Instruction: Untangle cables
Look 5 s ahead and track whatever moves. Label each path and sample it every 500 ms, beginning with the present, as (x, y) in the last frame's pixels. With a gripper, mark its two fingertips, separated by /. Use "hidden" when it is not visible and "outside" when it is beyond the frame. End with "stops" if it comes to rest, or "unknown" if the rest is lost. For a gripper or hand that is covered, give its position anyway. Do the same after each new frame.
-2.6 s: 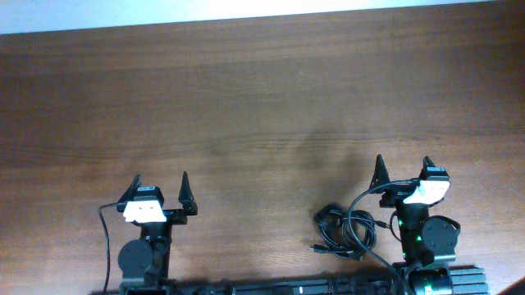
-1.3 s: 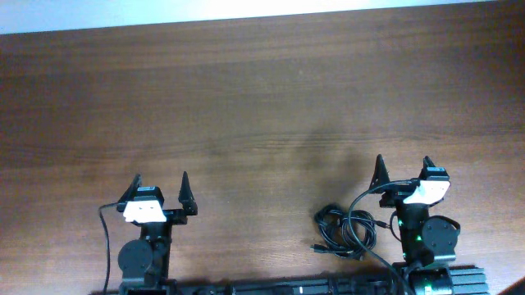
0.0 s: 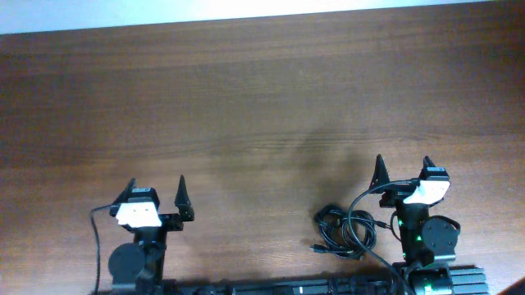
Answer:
tangled black cables: (346, 232) (346, 232) (346, 232) (346, 232) (338, 222) (323, 205) (303, 150) (303, 150) (292, 140) (280, 114) (275, 100)
robot's left gripper: (134, 179)/(180, 176) (120, 164)/(171, 163) (126, 163)/(177, 165) (135, 152)/(184, 156) (135, 146)/(184, 151) (143, 140)/(191, 147) (159, 139)/(205, 152) (160, 139)/(205, 151) (162, 134)/(207, 148) (190, 121)/(220, 128) (220, 116)/(242, 131)
robot's right gripper: (380, 156)/(423, 157) (380, 155)/(422, 155) (382, 167)/(429, 166) (315, 206)/(345, 203) (299, 232)/(330, 223) (295, 196)/(295, 196) (305, 119)/(341, 122) (306, 150)/(338, 149) (302, 122)/(303, 122) (293, 100)/(293, 100) (293, 83)/(293, 83)

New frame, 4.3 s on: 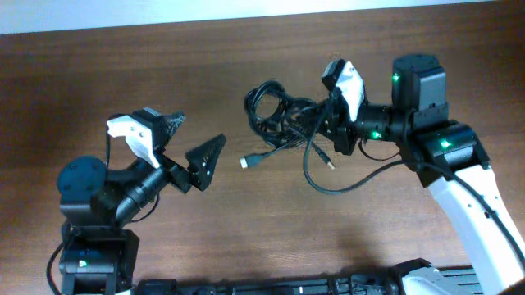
tangled black cables: (282, 120) (277, 105) (272, 99) (268, 109) (264, 94) (270, 93) (275, 99) (275, 114) (276, 116) (276, 107) (276, 105)
robot's left gripper: (183, 115)/(222, 136) (203, 117)/(224, 128) (218, 107)/(247, 139) (248, 119)/(249, 120) (238, 115)/(238, 114) (239, 123)/(240, 121) (212, 94)/(237, 138) (231, 93)/(251, 153) (240, 107)/(252, 167) (253, 113)/(253, 113) (238, 111)/(238, 111)
robot's right gripper: (298, 116)/(299, 116) (294, 95)/(294, 94) (287, 103)/(287, 103) (287, 111)/(287, 111) (284, 95)/(285, 95) (293, 82)/(293, 81) (304, 96)/(304, 96) (304, 108)/(304, 108) (304, 108)/(304, 108) (304, 107)/(304, 107) (302, 103)/(302, 103)

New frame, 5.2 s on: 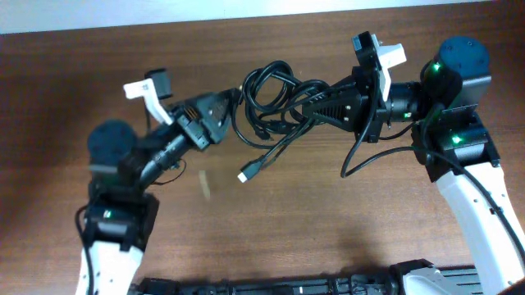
tangled black cables: (276, 108) (257, 119) (249, 129) (262, 139) (275, 144) (283, 132) (281, 137) (288, 137) (298, 136) (308, 135) (313, 129)
robot's left gripper: (214, 95)/(237, 93) (212, 90)/(244, 130) (236, 116)/(236, 117) (235, 114)/(236, 115) (273, 139)/(273, 141) (268, 114)/(269, 115) (273, 124)/(273, 125) (267, 114)/(268, 115) (294, 138)/(294, 139) (294, 141)/(294, 143) (274, 134)/(274, 135)
robot's right gripper: (304, 107)/(304, 107) (278, 115)/(278, 114) (268, 135)/(268, 118) (297, 119)/(332, 75) (305, 101)/(346, 59) (340, 121)/(389, 89) (312, 135)/(350, 92) (295, 143)/(322, 93) (313, 114)/(355, 74) (357, 88)/(415, 69) (391, 80)/(457, 68)

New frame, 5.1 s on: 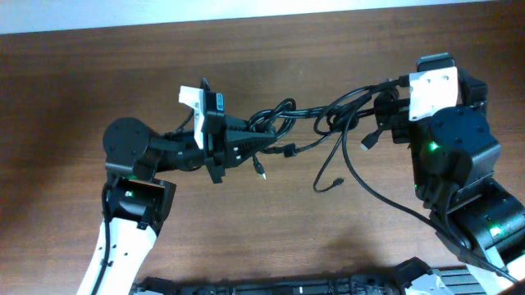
tangled black cables: (314, 128) (290, 136) (279, 140) (275, 141) (276, 140) (288, 144) (306, 141) (291, 129) (287, 145) (290, 157) (293, 167)
robot's left gripper: (274, 134)/(274, 136) (267, 128)/(267, 130) (255, 130)/(255, 132) (256, 137)/(256, 139) (256, 135)/(256, 136) (272, 139)/(272, 140) (272, 141)/(273, 142) (268, 121)/(269, 123) (269, 123)/(269, 125) (273, 167)/(273, 169) (279, 175)/(278, 177)
robot's right gripper: (393, 80)/(459, 70) (339, 137)/(384, 106) (315, 127)/(349, 101) (314, 116)/(319, 111) (314, 127)/(334, 106) (329, 107)/(329, 107) (383, 74)/(384, 73) (328, 191)/(362, 154) (341, 154)/(386, 116) (323, 209)/(330, 161) (314, 197)/(315, 175)

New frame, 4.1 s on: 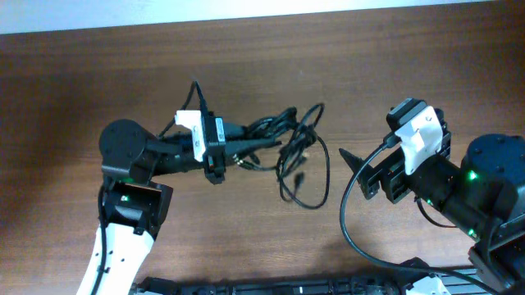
tangled black cables: (287, 150) (290, 159) (293, 169) (296, 178) (301, 185) (305, 193) (310, 201) (302, 213) (303, 208) (296, 208) (278, 206)
robot's left gripper: (272, 136)/(272, 137) (274, 169)/(273, 171) (277, 174)/(277, 176) (277, 159)/(277, 161) (306, 185)/(306, 186) (306, 177)/(306, 178) (304, 187)/(304, 189) (300, 203)/(299, 205) (302, 196)/(302, 198) (295, 200)/(294, 202) (289, 203)/(288, 205)
robot's right gripper: (342, 149)/(388, 111) (321, 212)/(325, 171) (314, 195)/(315, 173) (315, 163)/(315, 162) (336, 105)/(336, 105) (337, 146)/(369, 100) (312, 172)/(331, 116) (310, 179)/(321, 140) (308, 182)/(318, 145) (332, 145)/(361, 117) (314, 193)/(329, 152)

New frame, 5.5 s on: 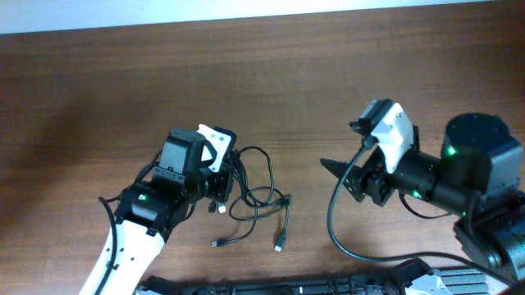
tangled black cables: (249, 193) (272, 134) (297, 136) (309, 146) (307, 143) (289, 130) (234, 151) (281, 134) (262, 131) (276, 154) (290, 176)
robot's left gripper: (230, 170)/(231, 170) (261, 117)/(262, 117) (274, 123)/(274, 123) (304, 166)/(304, 167) (255, 154)/(256, 155) (207, 129)/(208, 131) (189, 111)/(190, 111) (250, 94)/(251, 95) (231, 79)/(232, 80) (276, 160)/(276, 162) (294, 159)/(294, 161)
robot's right gripper: (323, 160)/(348, 127) (286, 161)/(301, 134) (287, 146)/(302, 120) (306, 106)/(335, 85) (359, 109)/(393, 103) (395, 108)/(427, 112) (362, 118)/(389, 106) (325, 171)/(355, 151) (339, 160)/(377, 142) (310, 154)/(315, 119) (310, 146)/(309, 142)

